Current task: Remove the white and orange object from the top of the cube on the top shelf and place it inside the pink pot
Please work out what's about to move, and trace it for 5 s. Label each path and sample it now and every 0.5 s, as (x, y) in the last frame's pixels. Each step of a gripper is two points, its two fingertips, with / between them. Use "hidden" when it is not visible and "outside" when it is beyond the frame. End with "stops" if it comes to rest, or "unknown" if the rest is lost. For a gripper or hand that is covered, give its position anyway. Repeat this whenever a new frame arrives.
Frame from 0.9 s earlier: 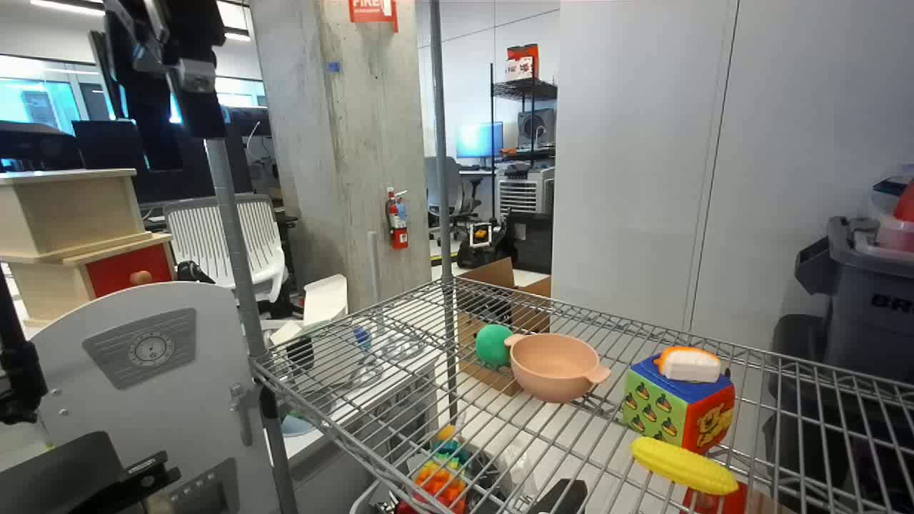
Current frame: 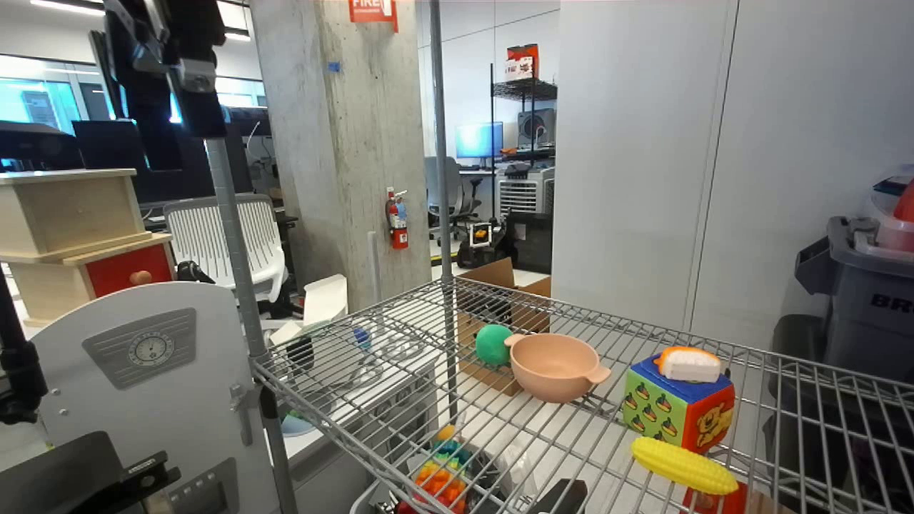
gripper: (213, 134)/(175, 166) (233, 129)/(198, 156) (400, 75)/(365, 82) (501, 160)/(484, 145) (604, 167)/(598, 143) (713, 236)/(723, 209) (700, 328)/(717, 301) (670, 362)/(683, 337) (686, 374)/(692, 348) (683, 352)/(682, 322) (676, 381)/(674, 348)

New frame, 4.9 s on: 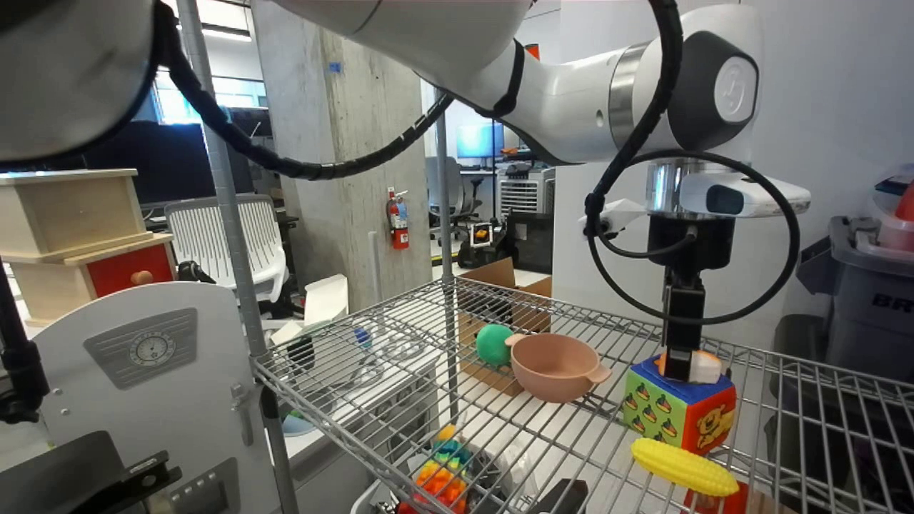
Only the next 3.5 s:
white and orange toy sushi: (688, 364) (659, 344) (630, 323) (600, 306) (564, 342) (556, 353) (552, 357) (548, 364)
colorful picture cube: (678, 405) (677, 399) (675, 392) stops
gripper: (676, 377)/(674, 344) (675, 384)/(673, 363) (664, 348)/(662, 336) (591, 322)/(589, 314) (555, 358)/(553, 350) (548, 371)/(544, 363) (554, 367)/(547, 354) (552, 359)/(537, 339)

